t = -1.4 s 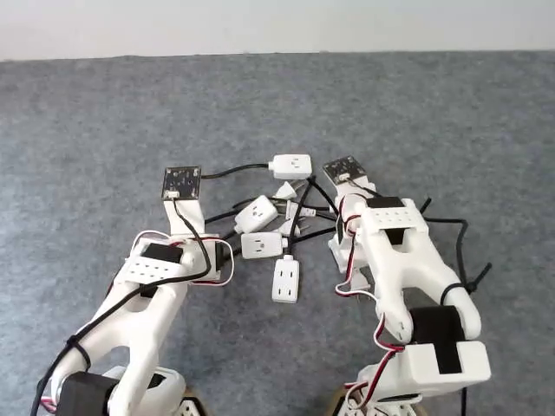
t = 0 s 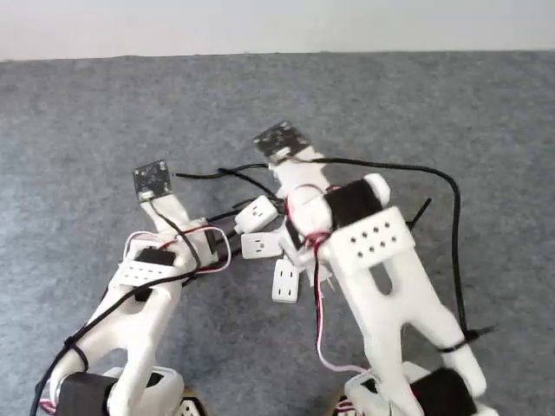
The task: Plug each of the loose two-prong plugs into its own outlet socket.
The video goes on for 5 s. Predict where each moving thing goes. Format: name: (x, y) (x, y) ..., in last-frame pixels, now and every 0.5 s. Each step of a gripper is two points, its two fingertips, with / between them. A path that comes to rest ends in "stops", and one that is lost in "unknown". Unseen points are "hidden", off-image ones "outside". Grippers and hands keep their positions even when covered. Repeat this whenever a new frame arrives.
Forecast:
white two-prong plug with black cord: (299, 236) (290, 249) (281, 262) (271, 276) (273, 245) (283, 239) (290, 234) (287, 236) (275, 245) (266, 262) (262, 274)
left gripper: (201, 236)/(217, 231) (210, 241)/(225, 242) (219, 246)/(233, 252) (227, 251)/(241, 262) (217, 234)/(232, 241) (180, 227)/(189, 228) (158, 223)/(164, 220) (158, 225)/(164, 223) (179, 229)/(186, 227) (209, 238)/(216, 239) (218, 238)/(225, 241)
right gripper: (314, 269)/(324, 263) (303, 274)/(313, 268) (293, 280)/(301, 273) (282, 286)/(290, 278) (283, 274)/(291, 267) (286, 264)/(296, 259) (287, 255)/(298, 251) (283, 253)/(293, 249) (275, 264)/(284, 257) (270, 275)/(278, 267) (270, 280)/(276, 271)

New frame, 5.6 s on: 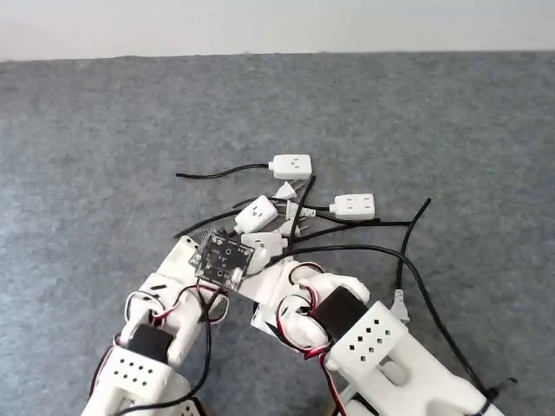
white two-prong plug with black cord: (265, 276) (281, 243) (289, 238) (290, 238) (297, 237) (311, 235) (341, 245) (359, 255) (361, 258) (362, 262) (362, 263)
left gripper: (215, 229)/(223, 231) (149, 216)/(155, 214) (131, 225)/(136, 224) (132, 227)/(137, 225) (133, 228)/(138, 226) (133, 229)/(139, 227) (134, 229)/(139, 227) (134, 228)/(146, 224) (134, 227)/(158, 220) stops
right gripper: (272, 284)/(277, 275) (279, 255)/(290, 250) (284, 257)/(295, 254) (287, 257)/(297, 253) (294, 257)/(304, 254) (307, 259)/(318, 256) (337, 272)/(348, 270) (355, 282)/(366, 281) (357, 286)/(369, 285) (359, 289)/(370, 289) (359, 290)/(370, 289)

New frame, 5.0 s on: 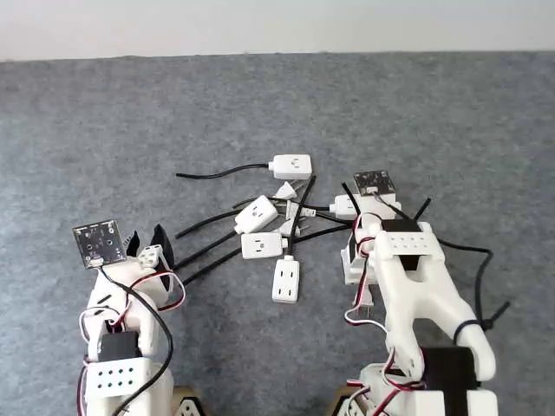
white two-prong plug with black cord: (362, 263) (362, 264) (362, 266) (363, 268) (363, 268) (355, 265) (314, 243) (280, 230) (269, 243) (260, 259) (255, 273)
left gripper: (135, 231)/(159, 224) (135, 231)/(159, 224) (135, 231)/(159, 224) (135, 231)/(159, 224) (135, 231)/(159, 224) (135, 231)/(159, 224) (135, 231)/(159, 224) (138, 234)/(161, 227) (150, 244)/(172, 239) (170, 257)/(192, 255) (198, 264)/(217, 270)
right gripper: (359, 290)/(370, 289) (359, 291)/(370, 290) (358, 292)/(369, 291) (361, 293)/(372, 292) (361, 293)/(372, 291) (356, 290)/(367, 288) (316, 271)/(328, 268) (281, 259)/(292, 255) (276, 266)/(285, 259) (273, 275)/(280, 267) (269, 280)/(276, 272)

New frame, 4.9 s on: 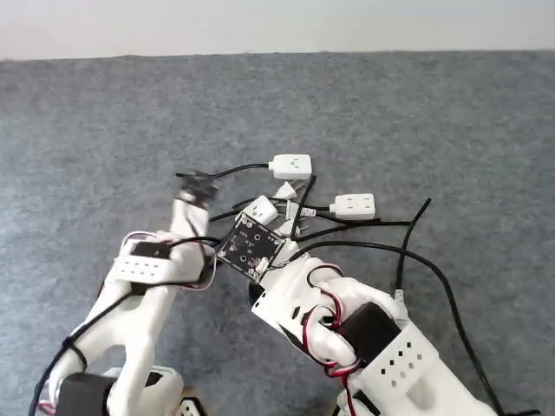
white two-prong plug with black cord: (254, 269) (260, 290) (269, 268) (276, 262) (280, 258) (280, 258) (279, 259) stops
left gripper: (193, 264)/(212, 269) (222, 261)/(236, 277) (177, 239)/(186, 240) (141, 245)/(148, 244) (119, 248)/(125, 247) stops
right gripper: (270, 281)/(277, 272) (265, 279)/(272, 270) (275, 268)/(283, 260) (280, 267)/(289, 261) (283, 266)/(292, 260) (282, 266)/(292, 260) (281, 268)/(291, 262) (282, 269)/(292, 263) (283, 270)/(292, 264) (283, 272)/(291, 265) (282, 275)/(290, 268)

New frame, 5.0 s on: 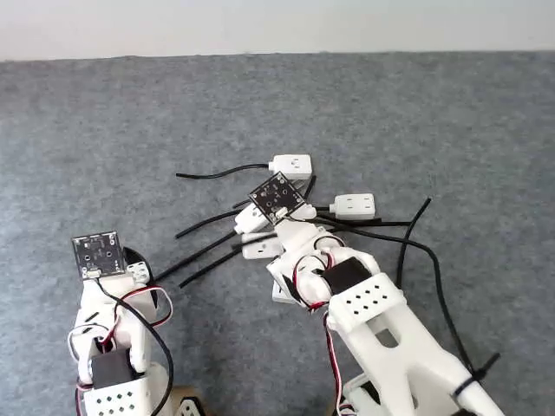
white two-prong plug with black cord: (277, 262) (279, 270) (277, 263) (277, 262) (279, 263) (330, 259) (414, 252) (481, 247) hidden hidden hidden
white multi-outlet socket with black cord: (290, 262) (296, 266) (297, 267) (302, 269) (304, 270) hidden hidden hidden hidden hidden hidden
left gripper: (119, 248)/(125, 247) (119, 248)/(125, 247) (119, 248)/(125, 248) (120, 249)/(131, 247) (121, 250)/(141, 245) (121, 250)/(146, 244) (121, 250)/(146, 244) (121, 250)/(146, 244) (123, 252)/(147, 248) (132, 257)/(164, 257) (140, 261)/(177, 264)
right gripper: (282, 275)/(290, 268) (285, 283)/(294, 276) (285, 283)/(294, 275) (287, 281)/(296, 273) (287, 279)/(296, 271) (332, 277)/(342, 272) (408, 275)/(418, 274) (468, 274)/(480, 276) outside outside (500, 252)/(531, 264)

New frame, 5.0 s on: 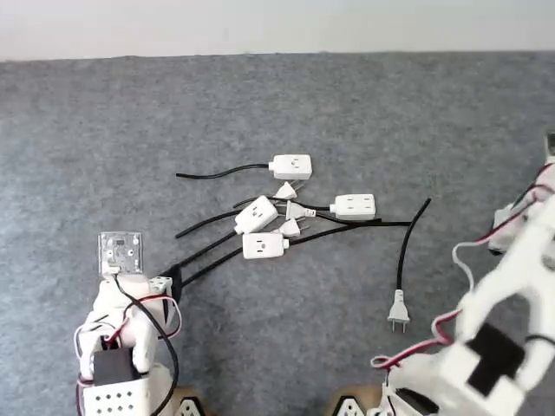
white outlet socket with black cord: (279, 241) (279, 241) (279, 241) (279, 241) (279, 254) (284, 283) (293, 310) (293, 308) (293, 308) (292, 301) (286, 269)
left gripper: (140, 261)/(177, 264) (170, 257)/(206, 259) (236, 241)/(267, 252) (260, 235)/(284, 250) (265, 249)/(284, 262) (269, 280)/(284, 295) (271, 311)/(286, 333) (266, 313)/(282, 335) (267, 313)/(284, 342) (267, 309)/(284, 335) (265, 283)/(286, 297)
right gripper: (500, 252)/(531, 264) (442, 267)/(469, 274) (415, 272)/(441, 275) stops

